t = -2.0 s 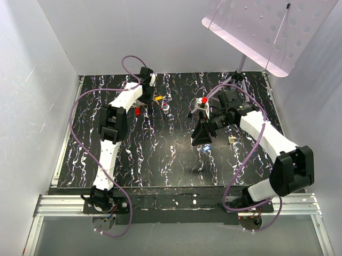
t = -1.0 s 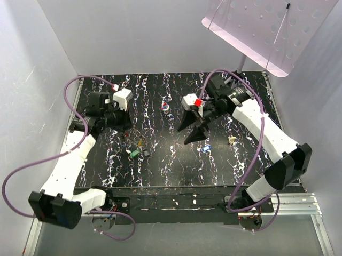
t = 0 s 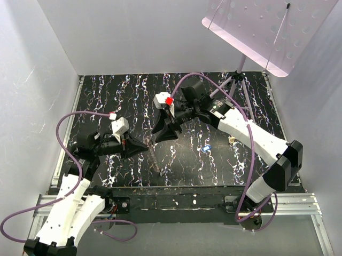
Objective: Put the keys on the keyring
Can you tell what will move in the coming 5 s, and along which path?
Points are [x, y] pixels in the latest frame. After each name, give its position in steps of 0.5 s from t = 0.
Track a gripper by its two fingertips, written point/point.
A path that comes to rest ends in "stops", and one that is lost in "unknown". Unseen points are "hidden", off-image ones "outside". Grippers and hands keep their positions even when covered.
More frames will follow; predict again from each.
large wire keyring with tagged keys: [154, 156] [156, 149] [157, 144] [159, 144] [160, 150] [158, 148] [157, 141] [167, 150] [166, 148] [160, 146] [154, 144]
robot's left gripper: [148, 147]/[149, 148] [154, 141]/[154, 142] [156, 135]/[156, 136] [155, 134]/[156, 135] [155, 133]/[155, 134] [154, 127]/[156, 139] [154, 123]/[158, 137] [157, 128]/[159, 134] [160, 132]/[160, 134] [160, 134]/[160, 135] [155, 133]/[155, 134]
robot's right gripper: [155, 141]/[152, 133] [162, 141]/[159, 132] [159, 139]/[157, 130] [157, 137]/[156, 133] [156, 135]/[156, 135] [161, 139]/[161, 139] [161, 134]/[161, 134] [162, 135]/[162, 135] [162, 135]/[162, 135] [163, 136]/[162, 135] [170, 141]/[168, 133]

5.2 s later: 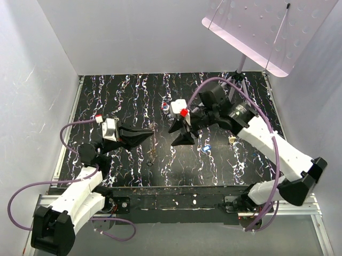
large wire keyring with tagged keys: [152, 143] [157, 141] [155, 147] [154, 149] [154, 148] [165, 137] [171, 149] [166, 150] [168, 151] stops
robot's left gripper: [153, 130]/[153, 131] [151, 127]/[151, 128] [151, 127]/[151, 128] [151, 127]/[151, 128] [151, 127]/[151, 129] [153, 120]/[155, 134] [162, 128]/[162, 136] [166, 131]/[167, 136] [167, 133]/[167, 135] [167, 134]/[167, 135] [162, 139]/[162, 140]
robot's right gripper: [171, 145]/[168, 133] [158, 132]/[156, 124] [155, 130]/[154, 127] [153, 129]/[153, 128] [153, 129]/[153, 129] [160, 126]/[160, 126] [167, 133]/[167, 133] [166, 133]/[166, 133] [166, 133]/[166, 133] [166, 135]/[165, 131] [173, 135]/[171, 125]

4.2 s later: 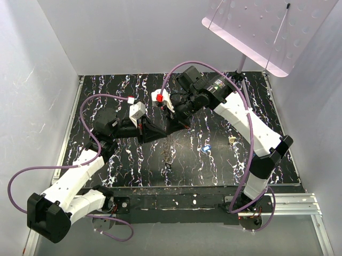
large wire keyring with tagged keys: [168, 150] [168, 152] [167, 154] [166, 156] [162, 151] [160, 150] [159, 148] stops
robot's left gripper: [167, 134]/[167, 135] [165, 136]/[165, 137] [161, 140]/[161, 141] [162, 142]/[162, 143] [157, 137]/[157, 138] [156, 136]/[156, 137] stops
robot's right gripper: [166, 134]/[166, 134] [166, 134]/[164, 125] [180, 150]/[176, 132] [184, 154]/[182, 134] [210, 156]/[212, 142] [205, 146]/[208, 141] [201, 148]/[205, 145] [200, 148]/[203, 146] [201, 149]/[203, 148] stops

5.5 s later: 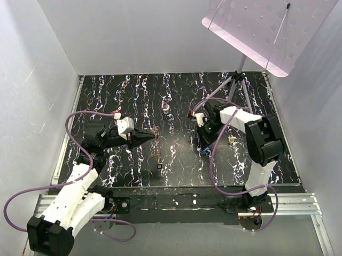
key with blue tag: [206, 149] [200, 119] hidden hidden [163, 134] [162, 134] stops
robot's right gripper: [202, 149]/[202, 149] [196, 118]/[196, 118] [174, 129]/[174, 129] [163, 129]/[163, 129] [161, 129]/[161, 129] stops

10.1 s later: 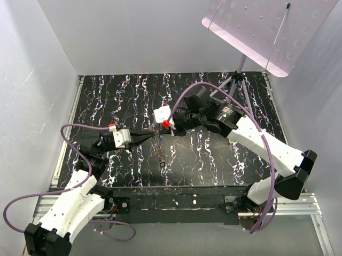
large wire keyring with tagged keys: [158, 145] [158, 145] [158, 146] [159, 145] [157, 146] [158, 143] [157, 144] [156, 147] [156, 147] [158, 147] [176, 147]
key with blue tag: [160, 137] [162, 136] [161, 135] [159, 136] hidden [158, 135] [157, 138] [157, 140] [157, 140] [157, 141] [170, 138]
robot's left gripper: [155, 133]/[155, 134] [155, 133]/[155, 134] [155, 133]/[155, 134] [154, 131]/[155, 132] [154, 129]/[155, 130] [154, 127]/[154, 128] [153, 129]/[153, 130] [152, 131]/[152, 132] [152, 131]/[152, 132] [147, 125]/[151, 139] [153, 123]/[159, 139]
robot's right gripper: [158, 133]/[158, 133] [158, 134]/[158, 134] [158, 134]/[158, 134] [158, 133]/[158, 133] [157, 132]/[157, 132] [161, 136]/[159, 128] [162, 138]/[160, 127] [155, 136]/[154, 130] [154, 133]/[154, 133] [158, 135]/[158, 135] [175, 133]/[175, 133]

